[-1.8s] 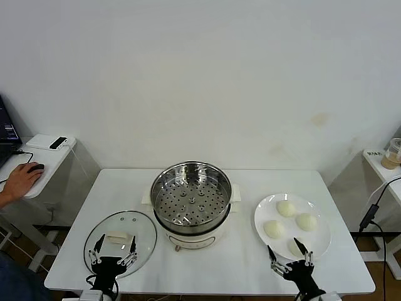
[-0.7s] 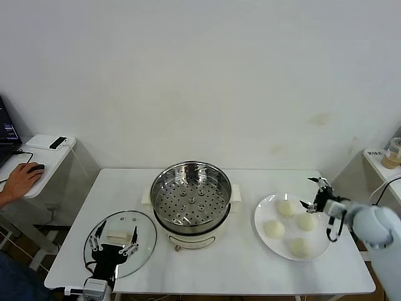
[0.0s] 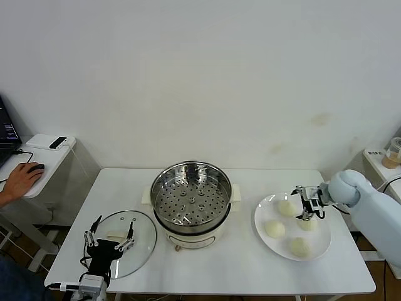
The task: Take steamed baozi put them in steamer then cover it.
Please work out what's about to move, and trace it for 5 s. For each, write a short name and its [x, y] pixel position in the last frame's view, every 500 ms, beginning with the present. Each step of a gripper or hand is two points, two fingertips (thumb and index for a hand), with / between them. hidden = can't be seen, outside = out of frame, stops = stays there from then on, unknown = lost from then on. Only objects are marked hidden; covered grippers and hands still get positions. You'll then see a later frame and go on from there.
white baozi: [286, 208] [286, 208] [286, 208] [287, 202] [277, 181] [249, 164] [214, 169] [192, 173] [191, 176] stops
human hand: [18, 167]/[37, 162] [18, 167]/[37, 162] [6, 157]/[22, 153] outside outside outside outside outside outside outside outside
robot's left gripper: [101, 217]/[131, 223] [99, 216]/[129, 222] [98, 215]/[128, 221] [98, 215]/[129, 221] [100, 214]/[130, 221] [98, 214]/[127, 220] [93, 216]/[122, 222] [86, 216]/[115, 222] [85, 215]/[115, 221] [82, 213]/[113, 219] [81, 207]/[112, 213]
robot's right gripper: [293, 197]/[297, 218] [288, 198]/[292, 219] [288, 202]/[291, 217] [289, 197]/[291, 211] [278, 169]/[281, 184] [235, 146]/[240, 161] [197, 161]/[206, 174] [185, 172]/[198, 180] [183, 172]/[201, 181] [189, 158]/[208, 172] [240, 159]/[251, 180]

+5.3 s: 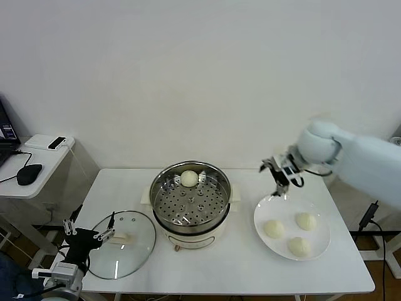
white baozi: [274, 229] [274, 229] [274, 228] [274, 227] [274, 220] [267, 189] [216, 165] [181, 183] [169, 194] stops
robot's left gripper: [81, 206]/[112, 212] [78, 208]/[109, 214] [77, 210]/[108, 216] [76, 210]/[107, 216] [77, 208]/[108, 214] [80, 205]/[111, 211] [76, 203]/[108, 209] [72, 203]/[104, 208] [72, 203]/[104, 208] [71, 202]/[104, 208] [75, 201]/[107, 207]
robot's right gripper: [266, 177]/[275, 200] [277, 207]/[284, 229] [275, 217]/[281, 239] [273, 221]/[278, 237] [278, 213]/[281, 227] [264, 176]/[267, 192] [211, 158]/[214, 174] [180, 179]/[181, 194] [170, 188]/[171, 203] [176, 179]/[180, 201] [213, 168]/[220, 190]

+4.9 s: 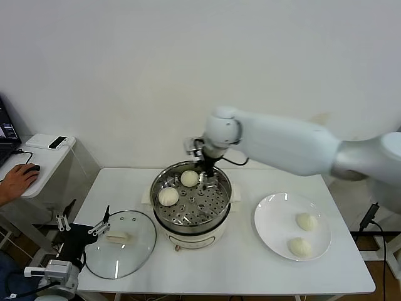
white baozi: [300, 247] [300, 247] [300, 247] [300, 247] [300, 247] [295, 237] [285, 213] [274, 188] [253, 180] [218, 195] [182, 209]
robot's left gripper: [73, 201]/[106, 206] [81, 203]/[112, 209] [84, 205]/[115, 212] [85, 209]/[115, 215] [82, 211]/[113, 217] [82, 210]/[112, 216] [81, 209]/[112, 215] [83, 207]/[113, 213] [78, 207]/[109, 214] [72, 204]/[104, 210] [66, 203]/[100, 208]
robot's right gripper: [203, 167]/[209, 189] [259, 180]/[267, 204] [294, 212]/[303, 237] [300, 229]/[309, 253] [298, 234]/[307, 258] [298, 238]/[304, 257] [300, 233]/[305, 249] [288, 192]/[292, 208] [241, 157]/[246, 174] [194, 182]/[204, 197] [177, 204]/[191, 215]

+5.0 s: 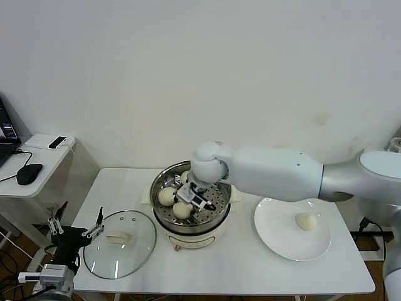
white baozi: [306, 221] [306, 221] [306, 221] [306, 221] [306, 221] [306, 221] [306, 221] [306, 221] [306, 218] [279, 190] [252, 162]
robot's left gripper: [66, 203]/[100, 208] [66, 203]/[100, 208] [65, 201]/[99, 206] [66, 200]/[100, 206] [76, 199]/[108, 206] [81, 202]/[112, 210] [78, 203]/[110, 211] [77, 204]/[109, 211] [77, 203]/[109, 211] stops
robot's right gripper: [177, 204]/[191, 215] [177, 210]/[193, 221] [179, 194]/[200, 209] [218, 165]/[231, 186] [280, 177]/[287, 200] [314, 203]/[320, 226] [315, 212]/[320, 234] [307, 211]/[311, 231] [309, 211]/[311, 226] [300, 181]/[302, 197] [250, 154]/[253, 171]

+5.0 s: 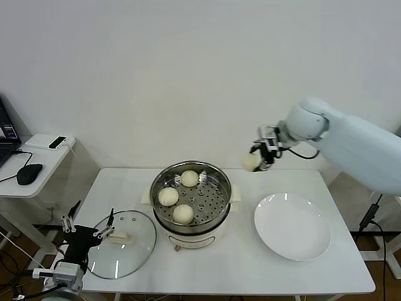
white baozi: [252, 162] [228, 177] [204, 191] [204, 195] stops
robot's left gripper: [80, 202]/[111, 209] [77, 202]/[109, 208] [75, 201]/[107, 207] [75, 201]/[107, 207] [75, 200]/[107, 206] [79, 201]/[111, 207] [83, 204]/[115, 210] [86, 206]/[116, 214] [94, 221]/[109, 237] [110, 231]/[112, 247] [114, 225]/[113, 241]
robot's right gripper: [250, 154]/[253, 171] [211, 165]/[213, 182] [207, 183]/[207, 200] [207, 186]/[207, 204] [212, 176]/[213, 199] [214, 162]/[210, 187] [225, 141]/[208, 162] [301, 155]/[274, 163] [340, 194]/[311, 196] [347, 210]/[318, 210] [347, 218]/[317, 218]

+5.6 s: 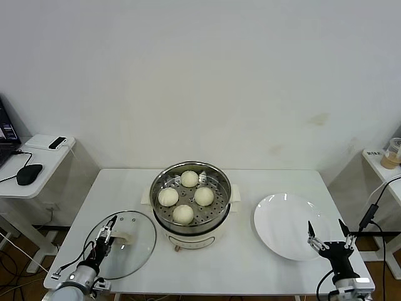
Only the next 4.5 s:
glass lid with cream handle: [120, 245] [120, 245] [118, 245] [108, 239] [88, 222] [86, 206] [115, 200] [144, 194] [171, 189] [188, 190]
robot's left gripper: [115, 218]/[115, 233] [116, 217]/[117, 230] [117, 224]/[118, 228] [110, 221]/[110, 222] [82, 202]/[83, 203] [79, 183]/[80, 184] [116, 172]/[117, 173] [142, 170]/[142, 171] [166, 165]/[166, 167] [183, 166]/[183, 168]
robot's right gripper: [342, 222]/[313, 222] [338, 223]/[309, 224] [335, 222]/[307, 223] [331, 220]/[303, 222] [329, 218]/[301, 222] [325, 221]/[296, 225] [310, 222]/[283, 228] [291, 225]/[266, 232] [281, 227]/[257, 235] [280, 228]/[256, 236]

